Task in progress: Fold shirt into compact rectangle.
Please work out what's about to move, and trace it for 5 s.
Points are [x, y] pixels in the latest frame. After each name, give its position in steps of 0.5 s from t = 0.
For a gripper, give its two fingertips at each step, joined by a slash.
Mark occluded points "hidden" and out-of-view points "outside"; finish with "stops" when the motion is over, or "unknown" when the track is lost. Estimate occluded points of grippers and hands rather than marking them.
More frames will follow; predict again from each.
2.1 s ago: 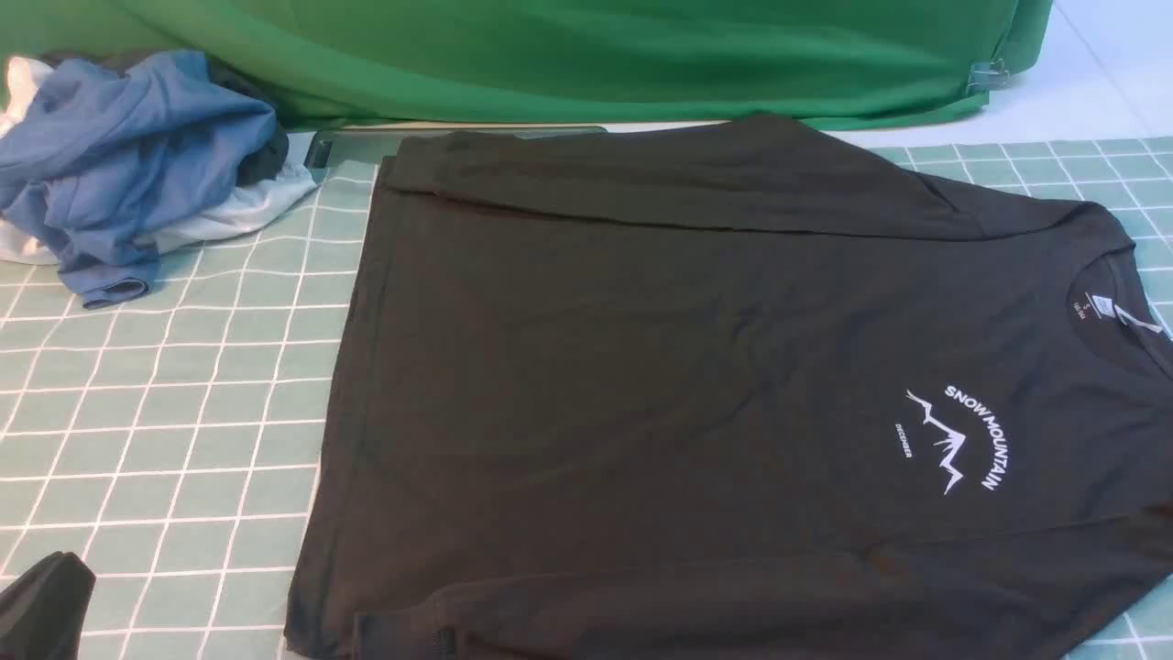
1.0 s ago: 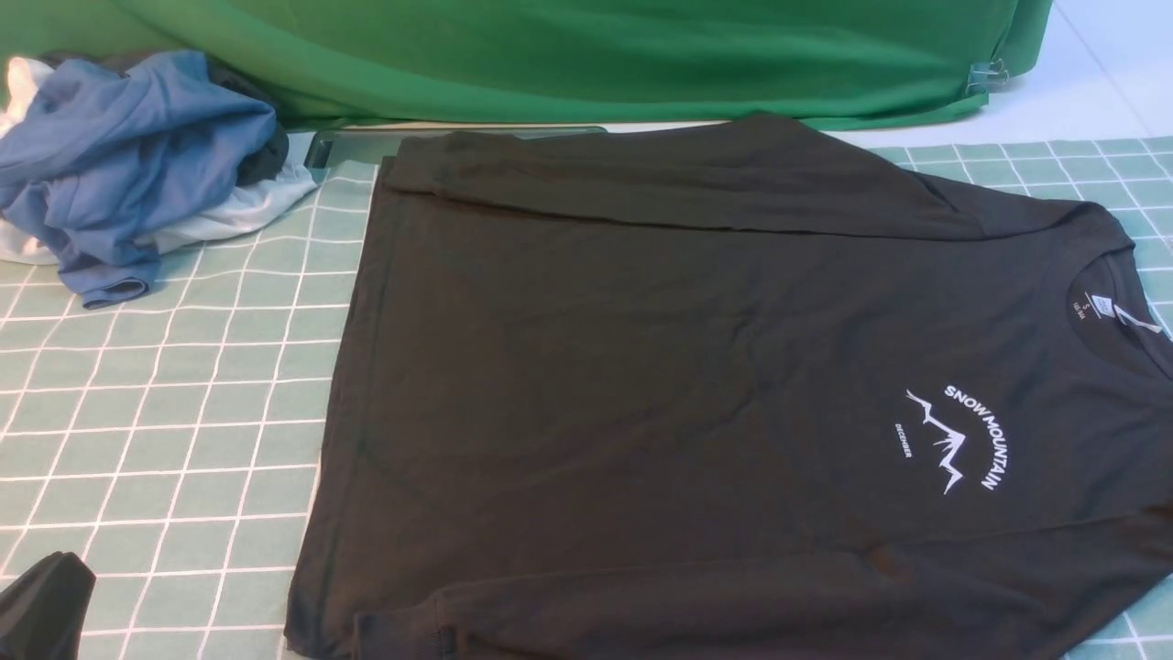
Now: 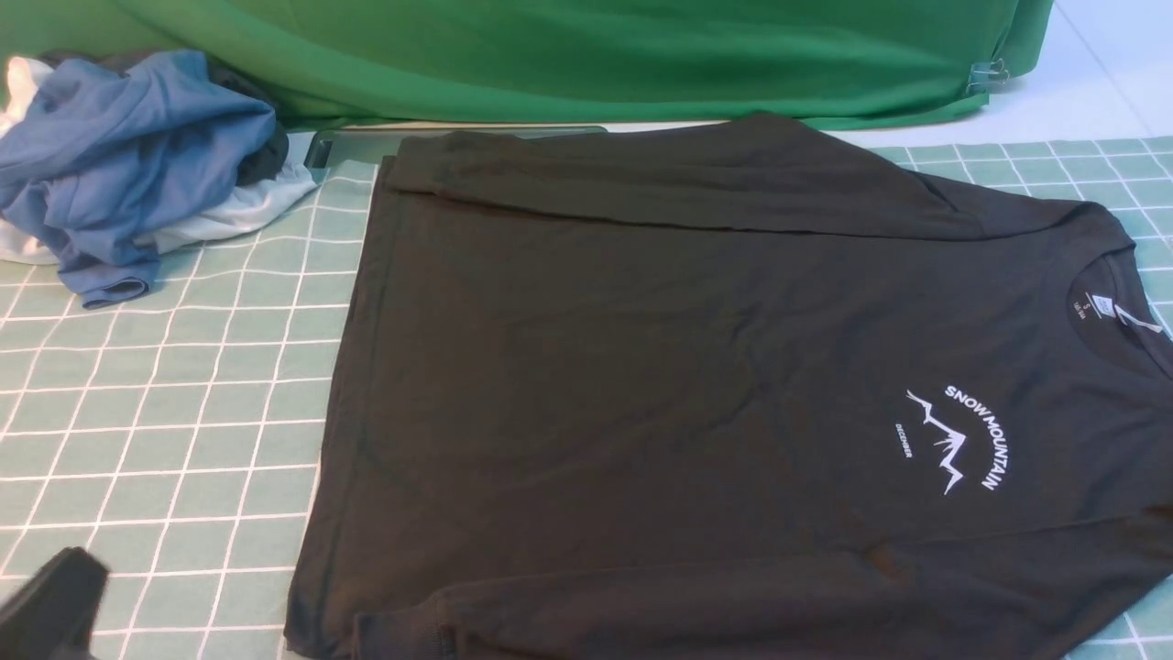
black long-sleeve shirt: [722, 411] [722, 411] [722, 411] [722, 411] [722, 411] [722, 411] [722, 410] [721, 404] [715, 381] [704, 368] [704, 368]
robot's left gripper: [74, 573]/[77, 572] [131, 552]/[131, 549] [64, 434]/[64, 432] [307, 632]/[310, 631] [339, 610]/[359, 605] [344, 645]/[408, 625] [376, 638]/[396, 632] [378, 575]/[383, 574] [393, 261]/[398, 260] [404, 263]/[414, 260] [380, 152]/[418, 119]

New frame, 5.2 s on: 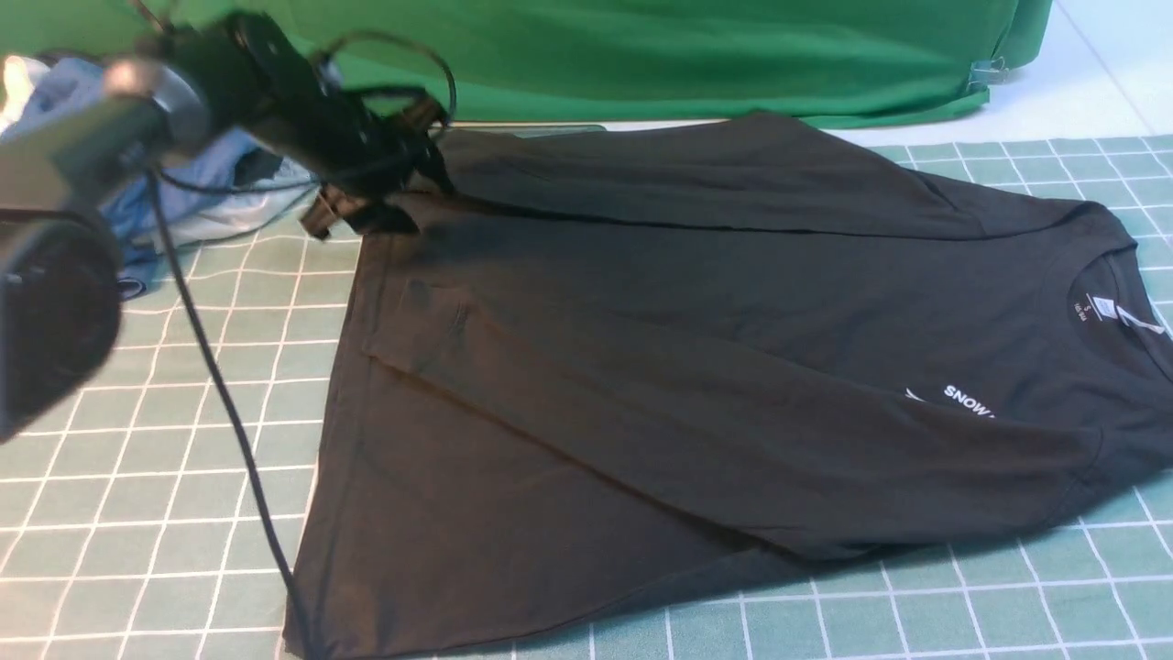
robot's left gripper: [416, 217]/[449, 187] [433, 191]/[455, 161] [450, 154]/[451, 153] [436, 7]/[438, 6] [353, 282]/[355, 281] [323, 345]/[340, 339] [258, 504]/[309, 489] [261, 644]/[317, 630] [271, 637]/[326, 623] [312, 632]/[317, 630] [299, 581]/[304, 580]
robot's right gripper: outside outside outside outside [1144, 428]/outside [1133, 413]/[1170, 410] [1132, 413]/[1171, 409] [1131, 410]/[1171, 406] [1131, 410]/[1171, 406] [1127, 407]/[1167, 403] [932, 568]/[974, 523]

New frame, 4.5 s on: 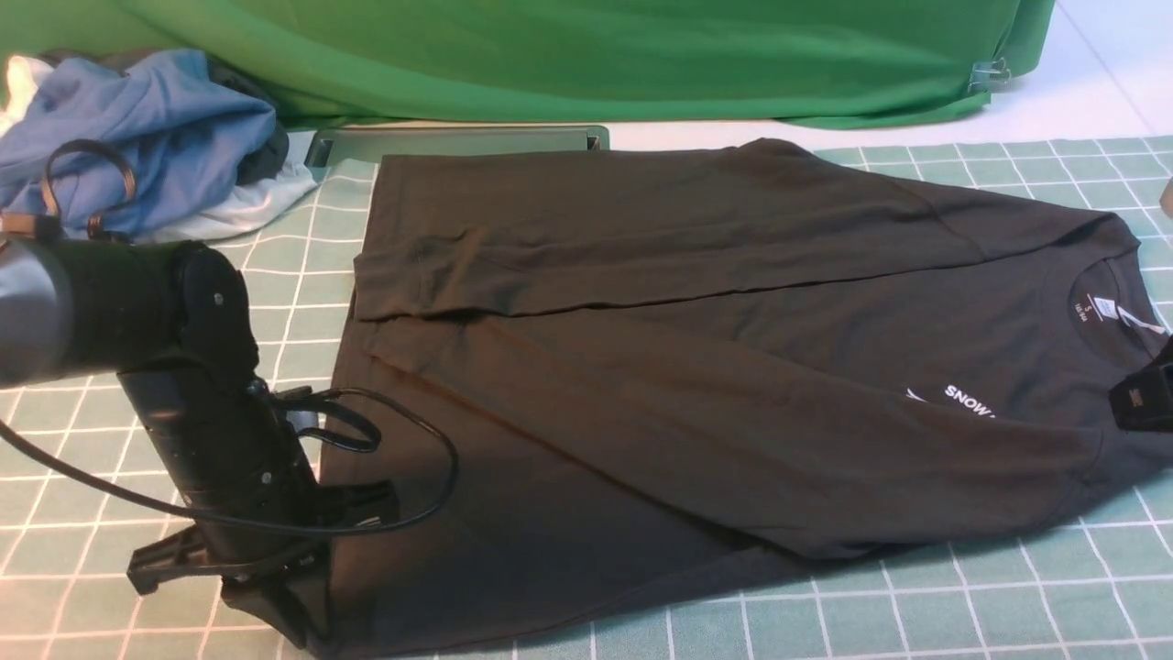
black long-sleeve shirt: [704, 376] [711, 368] [713, 367] [713, 367] [731, 393] [748, 420] [762, 400] [775, 348] [781, 328] stops
robot's left gripper: [312, 632]/[317, 630] [299, 581]/[304, 580] [306, 564]/[310, 563] [305, 564]/[309, 563] [283, 612]/[288, 611] [283, 641]/[288, 639] [361, 373]/[364, 371] [443, 223]/[446, 221] [454, 213]/[456, 212] [397, 154]/[433, 124] [419, 186]/[441, 176]
robot's right gripper: [1127, 407]/[1167, 403] [932, 568]/[974, 523] [916, 592]/[944, 528] [866, 541]/[885, 492] [909, 619]/[914, 609] outside [952, 443]/[961, 437] [901, 274]/[909, 270] [879, 257]/[891, 251] [867, 192]/[912, 171] [1021, 153]/[1025, 151]

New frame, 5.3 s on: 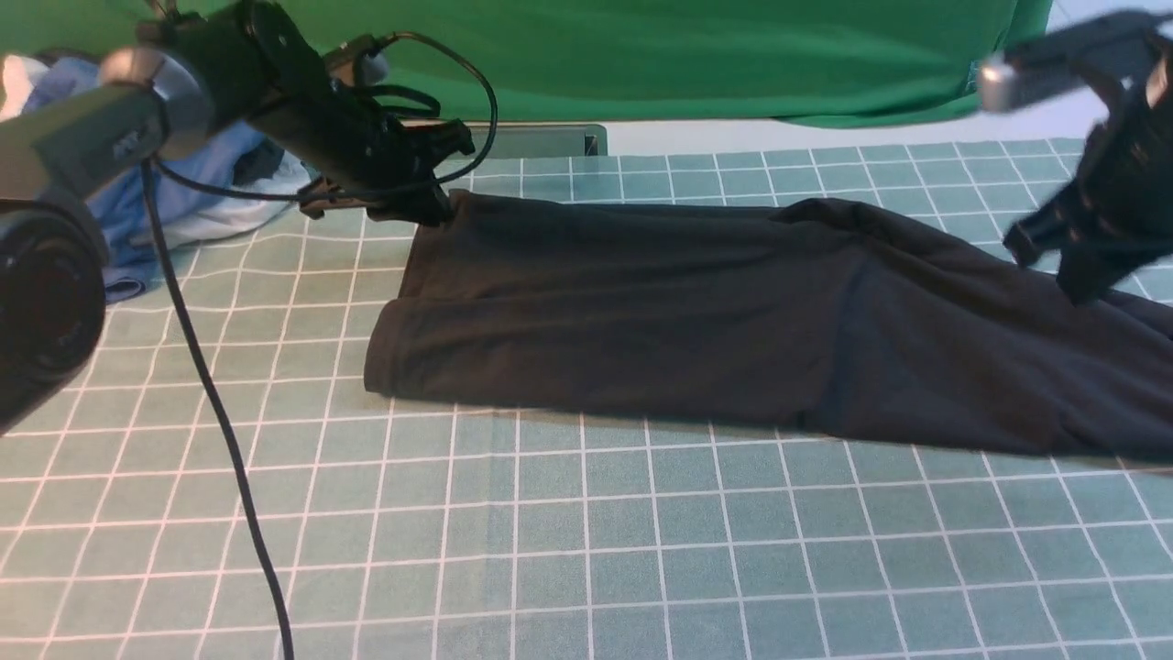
robot's left gripper: [440, 211]/[444, 210] [436, 210]/[475, 194] [472, 199]/[475, 197] [424, 168]/[429, 166] [317, 110]/[364, 100] [350, 117]/[351, 117] [357, 138]/[359, 137] stops
robot's right gripper: [1077, 282]/[1082, 281] [1069, 304]/[1074, 303] [1067, 301]/[1071, 299] [1060, 290]/[1065, 288] [1114, 317]/[1119, 316] outside outside outside outside outside outside

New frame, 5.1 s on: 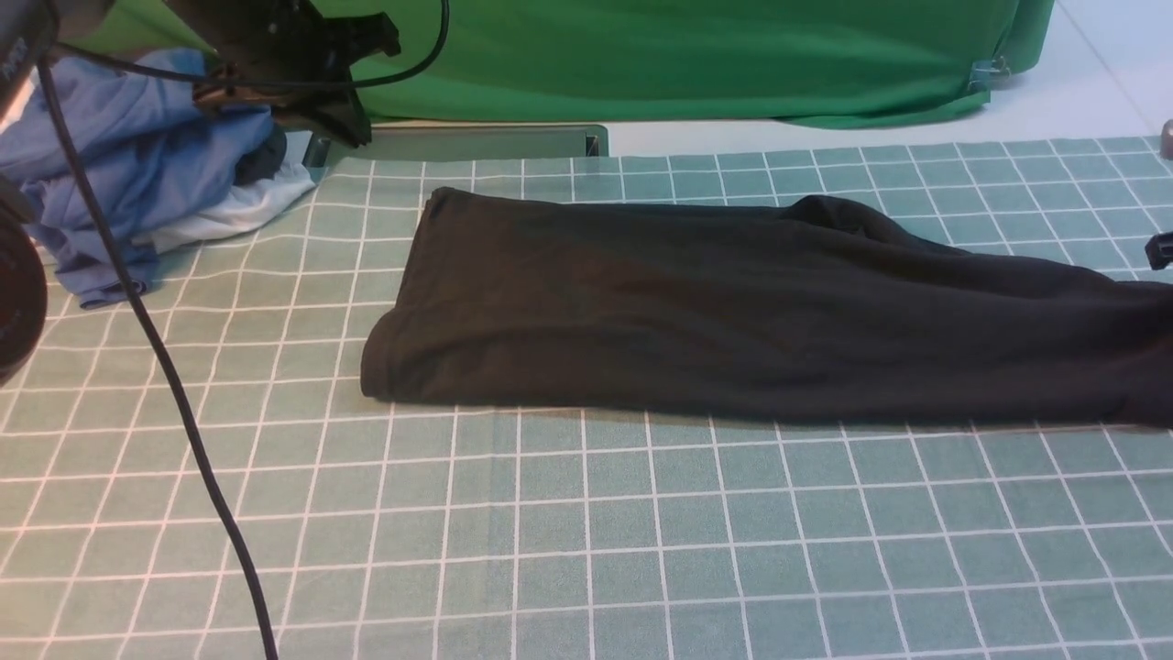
black long-sleeve shirt: [770, 313] [770, 313] [782, 316] [814, 323] [845, 329] [821, 325] [759, 313] [698, 319] stops
robot's left gripper: [358, 132]/[361, 131] [362, 133]/[364, 133] [362, 134]/[364, 133] [362, 133]/[364, 133] [364, 115]/[366, 114] [286, 84]/[288, 83] [240, 150]/[242, 149] [271, 124]/[273, 123] [265, 144]/[267, 143] [330, 289]/[332, 288] [371, 335]/[374, 334]
robot's right gripper: outside outside outside outside outside outside [740, 172]/[749, 174] [497, 210]/[530, 214] [652, 217]/[720, 217] [827, 401]/[909, 396] [836, 444]/[910, 432]

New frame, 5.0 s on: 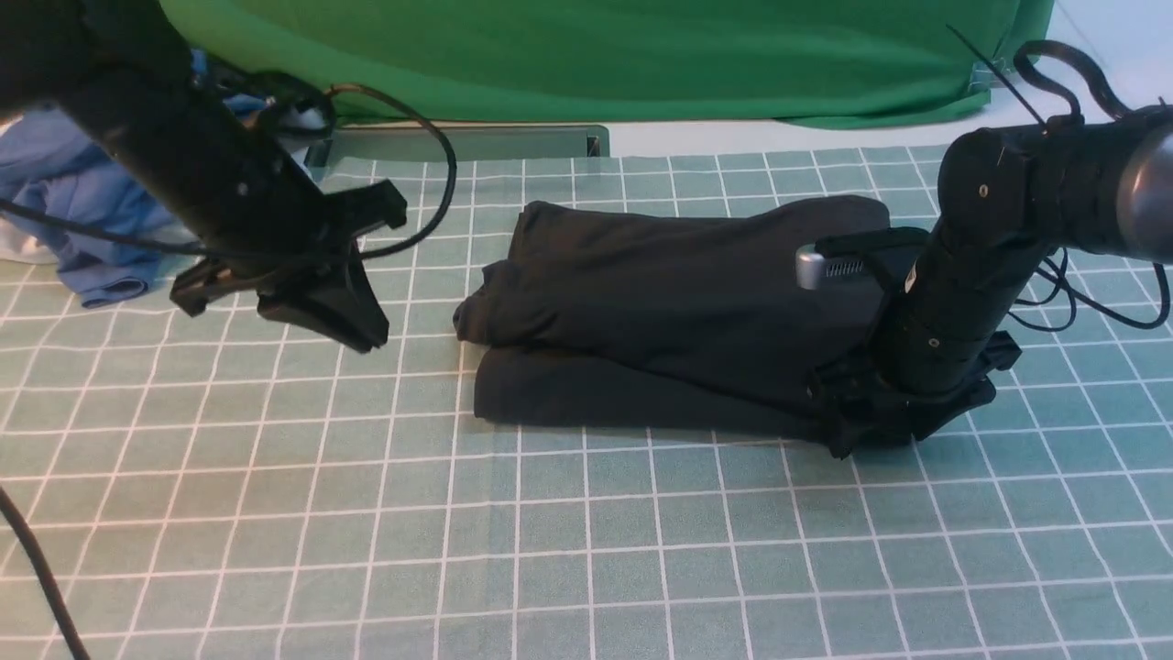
black long-sleeve shirt: [695, 319] [695, 320] [695, 321] [691, 361] [695, 402] [709, 431] stops
robot's left gripper: [371, 335]/[374, 334] [456, 414]/[472, 408] [459, 421]/[519, 404] [506, 446]/[509, 445] [499, 565]/[502, 565] [462, 561]/[491, 557] [444, 441]/[507, 434] [446, 414]/[467, 413] [492, 494]/[500, 493] [480, 556]/[529, 552] [483, 596]/[532, 592]
robot's right gripper: [836, 444]/[910, 432] [878, 438]/[887, 436] [876, 439]/[889, 435] [889, 444]/[895, 442] [946, 530]/[953, 528] [939, 544]/[977, 532] [991, 487]/[1046, 468] outside outside outside outside

